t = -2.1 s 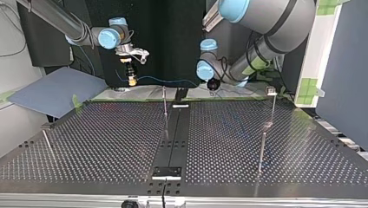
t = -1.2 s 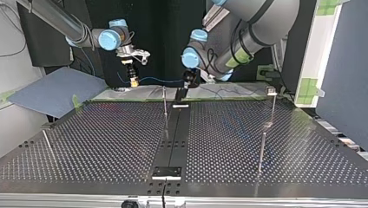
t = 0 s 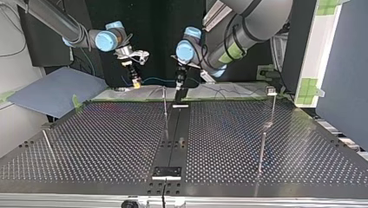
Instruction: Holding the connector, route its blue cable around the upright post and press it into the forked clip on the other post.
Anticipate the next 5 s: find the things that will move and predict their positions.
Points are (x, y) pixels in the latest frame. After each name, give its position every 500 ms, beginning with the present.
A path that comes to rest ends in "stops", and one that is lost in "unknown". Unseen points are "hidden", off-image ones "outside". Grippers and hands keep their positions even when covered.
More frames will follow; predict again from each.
thin blue cable with connector: (193, 80) (193, 80) (193, 80) (194, 80) (194, 80) (194, 79) (193, 83) (192, 88) (193, 89) (194, 90) (193, 93)
robot's left gripper: (178, 86) (178, 87) (179, 87) (185, 87) (183, 85) (181, 83) (179, 84) (177, 89) (179, 91) (179, 92) (176, 95)
robot's right gripper: (138, 84) (140, 83) (137, 85) (138, 85) (138, 85) (139, 81) (135, 82) (131, 85) stops

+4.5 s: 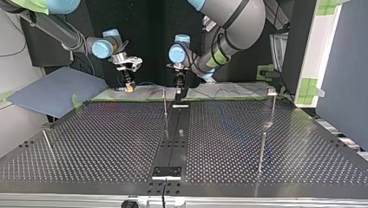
thin blue cable with connector: (194, 90) (193, 93) (193, 95) (192, 98) (192, 98) (193, 98) (193, 89) stops
robot's left gripper: (179, 92) (176, 95) (177, 96) (177, 100) (178, 100) (178, 99) (175, 93) (180, 82) (176, 84) (170, 79) (169, 78)

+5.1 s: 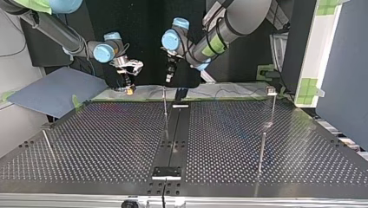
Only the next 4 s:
thin blue cable with connector: (193, 87) (193, 88) (193, 90) (193, 92) (193, 92) (193, 92) (193, 91) (193, 92) (191, 95)
robot's left gripper: (169, 78) (167, 76) (169, 73) (174, 68) (179, 63) (184, 58) (193, 52) (201, 52) (204, 58)
robot's right gripper: (131, 90) (131, 90) (131, 90) (130, 90) (129, 90) (129, 90) (130, 90) (129, 90) (124, 93)

